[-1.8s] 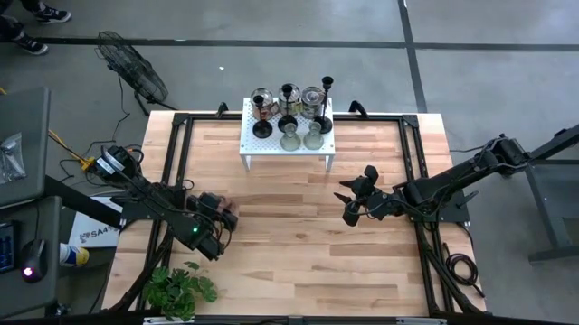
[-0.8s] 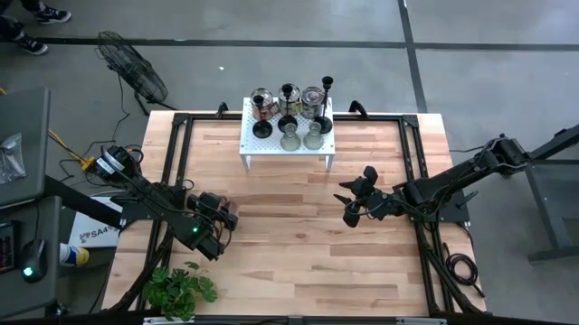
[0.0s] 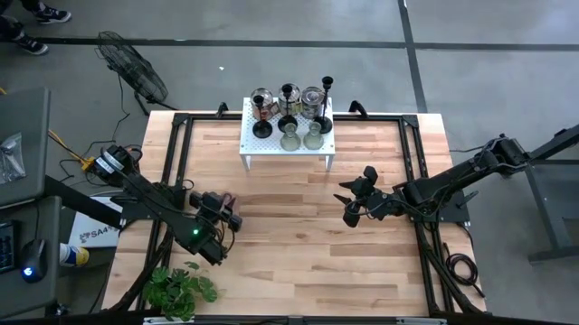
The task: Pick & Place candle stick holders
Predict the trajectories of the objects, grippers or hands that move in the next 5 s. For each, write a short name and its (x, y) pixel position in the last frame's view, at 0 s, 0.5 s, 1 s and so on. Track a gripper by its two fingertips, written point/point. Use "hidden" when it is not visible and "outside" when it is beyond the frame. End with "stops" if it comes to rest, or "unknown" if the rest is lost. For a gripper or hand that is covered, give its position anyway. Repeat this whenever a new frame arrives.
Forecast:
pink glass candle holder: (225, 205) (231, 183) (237, 164) (242, 147) (245, 139) (249, 137) (251, 136) stops
robot's left gripper: (229, 194)/(235, 198) (237, 169)/(243, 174) (251, 149)/(257, 155) (253, 135)/(259, 140) (250, 131)/(256, 135) (254, 131)/(260, 135) (255, 129)/(261, 134) (256, 129)/(262, 133) (257, 129)/(263, 133) (254, 130)/(264, 138) (252, 127)/(265, 137)

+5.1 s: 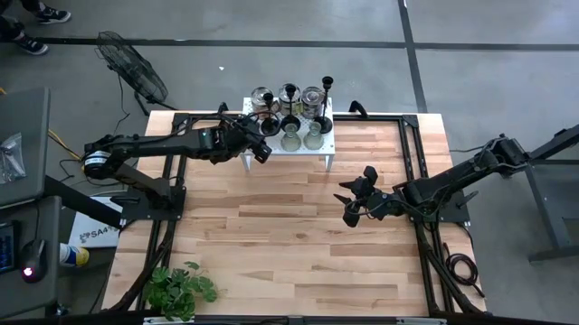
robot's left gripper: (251, 127)/(264, 137) (250, 124)/(263, 134) (249, 121)/(264, 134) (243, 112)/(259, 127) (239, 157)/(247, 178) (232, 174)/(237, 195) (234, 181)/(236, 202) (233, 179)/(235, 201) (230, 176)/(234, 198) (228, 171)/(234, 193) (226, 188)/(222, 211)
robot's right gripper: (334, 194)/(339, 185) (334, 194)/(339, 185) (334, 195)/(338, 186) (334, 197)/(338, 187) (341, 196)/(346, 187) (351, 200)/(350, 192) (352, 191)/(350, 182) (351, 190)/(349, 181) (354, 193)/(352, 184) (352, 194)/(352, 185) (352, 193)/(352, 190)

